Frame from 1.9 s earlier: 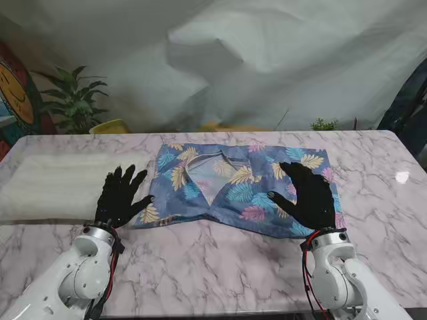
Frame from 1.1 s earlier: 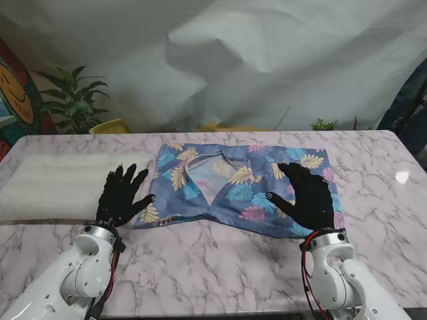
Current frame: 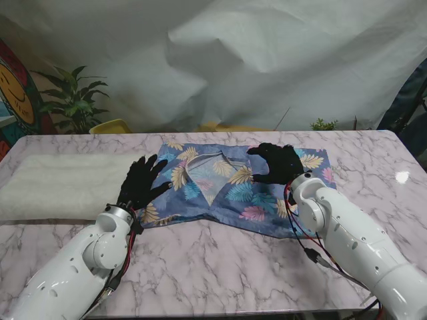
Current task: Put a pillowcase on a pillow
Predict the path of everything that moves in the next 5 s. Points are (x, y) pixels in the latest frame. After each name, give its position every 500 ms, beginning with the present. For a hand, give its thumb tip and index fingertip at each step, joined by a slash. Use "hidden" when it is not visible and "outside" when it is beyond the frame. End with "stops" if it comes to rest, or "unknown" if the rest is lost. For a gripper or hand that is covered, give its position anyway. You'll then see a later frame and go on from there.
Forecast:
left robot hand: (171, 185)/(167, 161) (168, 187)/(163, 164) (168, 188)/(163, 165) (168, 189)/(163, 165) (168, 189)/(163, 166) (168, 189)/(163, 166) (169, 189)/(163, 166) (169, 189)/(163, 166) (164, 186)/(159, 165) (148, 185)/(145, 163) (119, 198)/(117, 167)
right robot hand: (250, 178)/(248, 151) (247, 185)/(229, 158) (247, 187)/(229, 168) (251, 192)/(233, 177) (250, 191)/(233, 177) (253, 189)/(244, 181) (255, 185)/(246, 173) (257, 173)/(246, 158) (255, 167)/(241, 151) (253, 161)/(238, 144) (250, 161)/(235, 144)

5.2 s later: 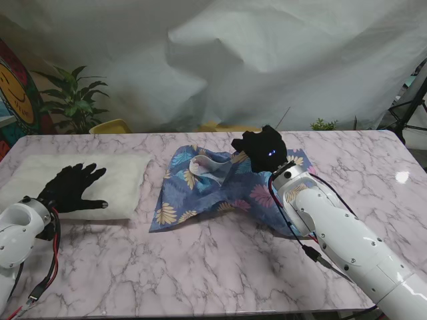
white pillow: (73, 187) (73, 187) (73, 186) (74, 183) (82, 177) (128, 154) (171, 166) (172, 176) (176, 185) (187, 179) (199, 177)
left robot hand: (107, 205)/(105, 170) (89, 227)/(92, 191) (86, 215)/(87, 178) (88, 212)/(89, 178) (92, 198)/(98, 177) (121, 165)/(125, 145) (155, 167)/(165, 150) (148, 175)/(162, 159) (153, 181)/(166, 167) (173, 175)/(184, 159) (191, 175)/(200, 158)
right robot hand: (250, 162)/(234, 146) (250, 165)/(235, 150) (251, 168)/(236, 153) (251, 169)/(236, 154) (250, 171)/(235, 157) (251, 172)/(237, 158) (255, 170)/(241, 158) (257, 171)/(243, 158) (256, 171)/(242, 158) (246, 180)/(230, 167) (238, 188)/(222, 176)

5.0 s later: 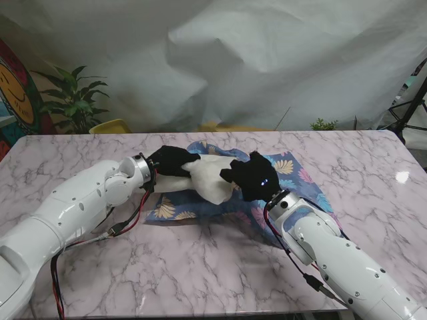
blue leaf-patterned pillowcase: (245, 193) (247, 201) (249, 209) (251, 216) (251, 216) (252, 216) (252, 213) stops
white pillow: (199, 177) (199, 181) (200, 184) (200, 187) (200, 188) (201, 189) (204, 191) (207, 191) stops
left robot hand: (191, 175)/(200, 158) (199, 181)/(207, 164) (208, 186)/(213, 170) (214, 192)/(218, 175) (210, 197)/(215, 176) (212, 198)/(217, 178) (216, 199)/(221, 183) (223, 209)/(224, 184) (214, 208)/(215, 171) (198, 206)/(203, 166) (184, 215)/(192, 175)
right robot hand: (238, 188)/(222, 176) (234, 186)/(218, 173) (229, 184)/(214, 171) (228, 186)/(212, 167) (247, 195)/(229, 158) (257, 179)/(245, 156) (240, 169)/(234, 158) (235, 169)/(228, 159) (242, 175)/(236, 166) stops

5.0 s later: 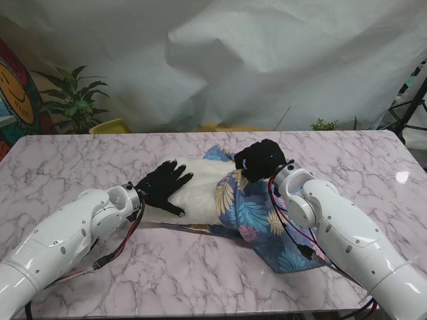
blue leaf-patterned pillowcase: (255, 211) (256, 211) (254, 209) (253, 200) (255, 195) (256, 196) (258, 192) (258, 189) (260, 188) (260, 185) (261, 181)
white pillow: (209, 191) (210, 192) (212, 188) (216, 189) (220, 190) (220, 190) (220, 187) (220, 185) (220, 184) (225, 179) (229, 174)
left robot hand: (184, 215)/(192, 175) (184, 223)/(195, 184) (189, 199)/(202, 181) (196, 202)/(200, 187) (204, 206)/(207, 191) (208, 204)/(209, 189) (208, 199)/(207, 185) (210, 195)/(208, 182) (212, 194)/(210, 182) (212, 189)/(212, 176) (211, 184)/(213, 171)
right robot hand: (243, 175)/(238, 167) (245, 176)/(240, 168) (244, 175)/(238, 167) (238, 174)/(232, 166) (229, 166)/(225, 153) (235, 169)/(241, 142) (221, 180)/(237, 160) (232, 196)/(247, 176) (229, 194)/(242, 174) (219, 190)/(226, 172) (210, 188)/(211, 171)

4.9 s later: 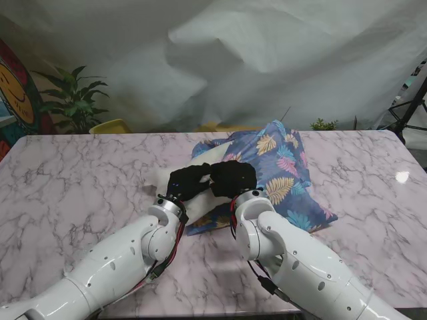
blue leaf-patterned pillowcase: (260, 182) (262, 179) (263, 182) (262, 185) (264, 187) (268, 190) (263, 179) (225, 171) (221, 171) stops
white pillow: (228, 175) (231, 171) (231, 175) (230, 179) (231, 181) (235, 188) (232, 187) (225, 197) stops
left robot hand: (212, 184)/(213, 171) (208, 184)/(212, 168) (209, 188)/(214, 170) (211, 191)/(216, 173) (216, 192)/(218, 178) (228, 211)/(227, 189) (230, 209)/(230, 187) (238, 211)/(242, 196) (224, 184)/(225, 169) (202, 170)/(200, 154) (183, 173)/(177, 155)
right robot hand: (211, 187)/(212, 171) (204, 189)/(206, 174) (203, 189)/(211, 178) (223, 176)/(242, 163) (236, 191)/(252, 192) (238, 187)/(254, 189) (238, 177)/(254, 180) (238, 165)/(255, 165) (240, 156)/(256, 148) (230, 189)/(242, 164) (209, 234)/(213, 195)

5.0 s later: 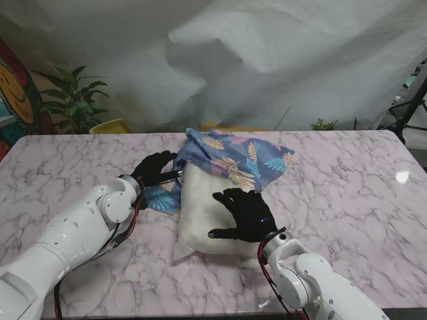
blue leaf-patterned pillowcase: (220, 171) (220, 171) (222, 171) (225, 175) (229, 180) (230, 182) (231, 182) (228, 183) (232, 187) (249, 186) (262, 185)
white pillow: (223, 197) (223, 197) (226, 194) (230, 192) (235, 189) (237, 189) (238, 187) (238, 184) (232, 177) (248, 176) (261, 175)
left robot hand: (183, 173)/(177, 155) (181, 177)/(176, 157) (181, 179)/(175, 159) (182, 182)/(180, 161) (183, 184)/(184, 162) (183, 188)/(181, 166) (181, 191)/(180, 176) (191, 191)/(185, 179) (206, 203)/(200, 189) (222, 212)/(215, 195) (234, 219)/(225, 201)
right robot hand: (209, 234)/(213, 195) (207, 244)/(205, 198) (224, 236)/(207, 193) (230, 226)/(216, 192) (236, 216)/(225, 192) (239, 212)/(229, 191) (241, 210)/(232, 187) (244, 205)/(236, 180) (235, 195)/(230, 168) (241, 189)/(241, 161) (246, 183)/(250, 155)

